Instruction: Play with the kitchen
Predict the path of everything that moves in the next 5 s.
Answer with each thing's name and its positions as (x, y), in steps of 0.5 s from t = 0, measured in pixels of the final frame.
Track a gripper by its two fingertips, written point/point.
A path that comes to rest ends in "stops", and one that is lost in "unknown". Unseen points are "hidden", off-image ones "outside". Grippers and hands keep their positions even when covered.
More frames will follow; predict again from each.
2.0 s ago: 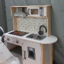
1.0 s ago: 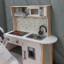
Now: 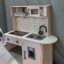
gripper: (7, 46)/(5, 49) (7, 44)/(5, 48) (7, 43)/(5, 46) (6, 41)/(4, 45) (5, 39)/(3, 43) (3, 36)/(2, 40) (1, 34)/(0, 39) outside outside outside outside

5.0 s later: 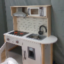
gripper: outside outside outside outside outside outside outside outside outside outside outside/(3, 43)

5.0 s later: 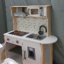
gripper: outside/(3, 43) outside/(4, 43) (1, 40)/(5, 44) (3, 38)/(7, 43) (7, 39)/(10, 44) (10, 40)/(13, 45) (12, 40)/(15, 44) (14, 39)/(17, 44) (14, 40)/(18, 44) (15, 40)/(19, 44) (16, 40)/(19, 44)

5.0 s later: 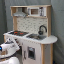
gripper: (16, 40)/(19, 44) (17, 41)/(18, 43) (17, 42)/(17, 42) (17, 42)/(17, 42) (17, 42)/(17, 42) (17, 42)/(17, 42) (17, 42)/(17, 42) (17, 42)/(17, 42) (17, 42)/(17, 42) (15, 41)/(20, 42) (14, 42)/(18, 43)

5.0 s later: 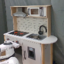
gripper: (14, 42)/(18, 43) (12, 41)/(17, 43) (10, 37)/(15, 40) (12, 33)/(16, 36) (13, 31)/(17, 35) (15, 27)/(18, 32) (17, 26)/(19, 31) (18, 26)/(19, 32) (19, 27)/(20, 33) (21, 27)/(21, 33) (22, 27)/(21, 33)

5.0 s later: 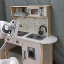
gripper: (22, 27)/(21, 33) (23, 26)/(22, 32) (25, 26)/(23, 31) (27, 27)/(24, 32) (28, 30)/(25, 34) (31, 32)/(26, 35) (34, 34)/(29, 37) (35, 35)/(29, 37) (35, 35)/(29, 37) (35, 36)/(30, 38) (35, 37)/(29, 39)

